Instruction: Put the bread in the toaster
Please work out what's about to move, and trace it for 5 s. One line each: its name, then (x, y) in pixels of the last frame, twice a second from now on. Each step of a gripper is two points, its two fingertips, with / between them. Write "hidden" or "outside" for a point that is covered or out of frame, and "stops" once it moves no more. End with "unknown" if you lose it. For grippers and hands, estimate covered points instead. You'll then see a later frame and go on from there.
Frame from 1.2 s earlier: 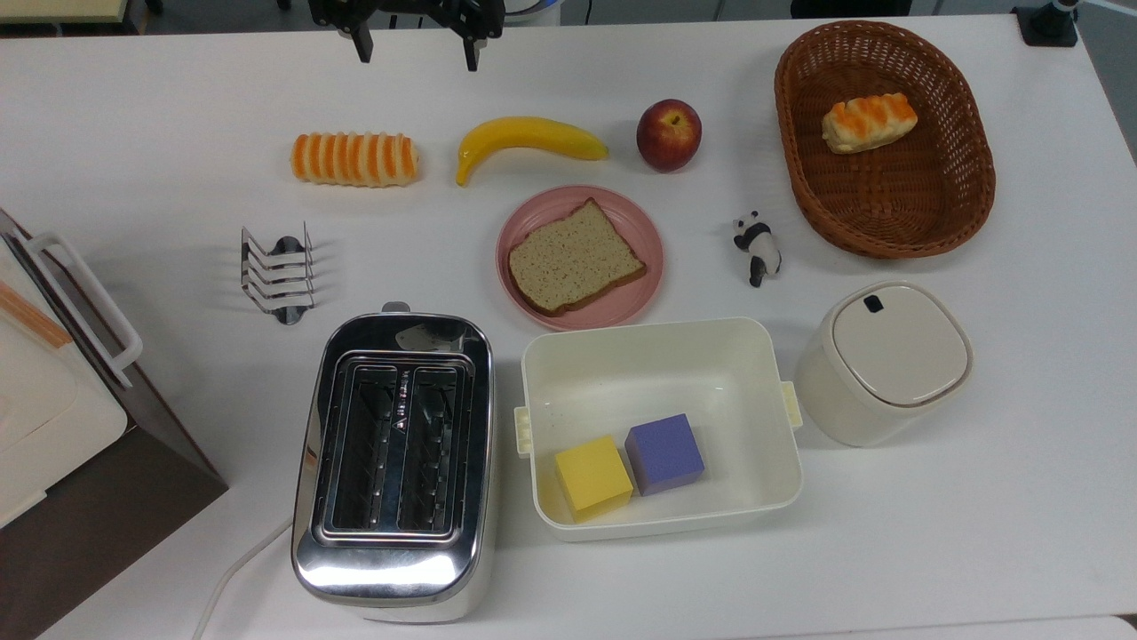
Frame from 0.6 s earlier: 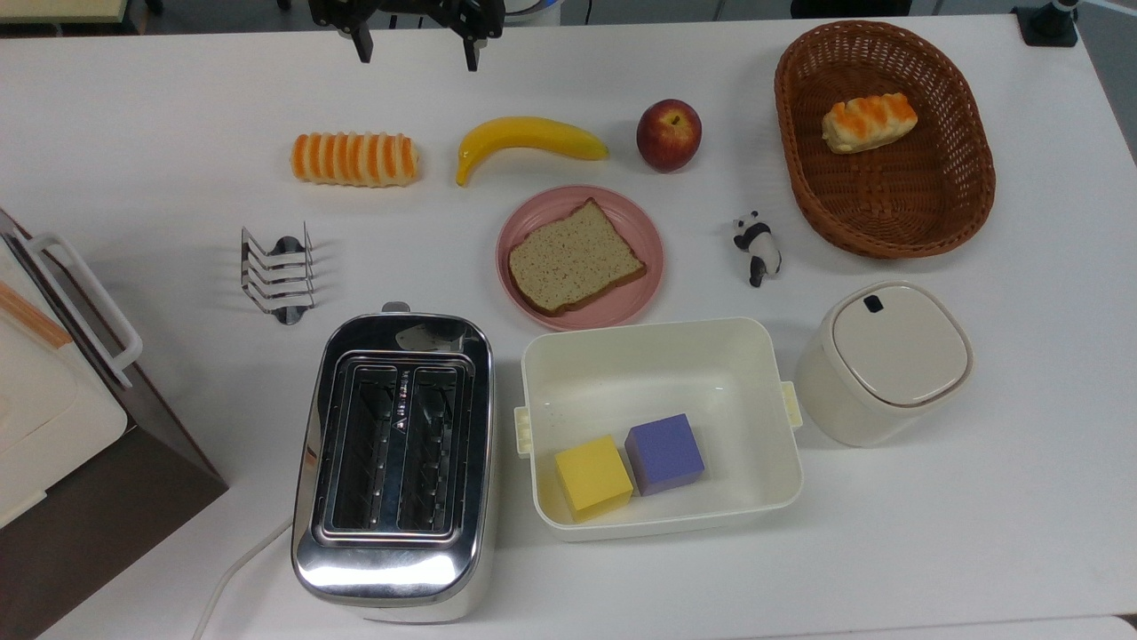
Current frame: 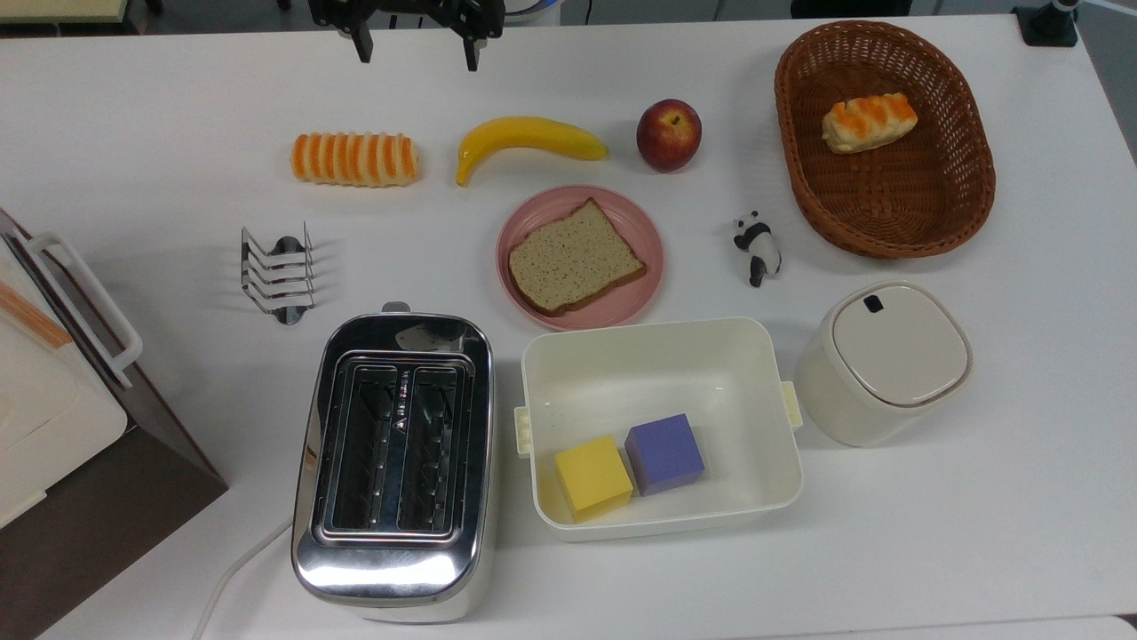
black robot gripper: (364, 62)/(473, 71) (344, 73)/(449, 84) (315, 85)/(418, 99) (234, 110)/(337, 114) (196, 177)/(293, 173) (214, 228)/(289, 224) (225, 237)/(285, 234) (271, 251)/(329, 250) (341, 294)/(400, 297) (364, 292)/(444, 298) (360, 189)/(471, 195)

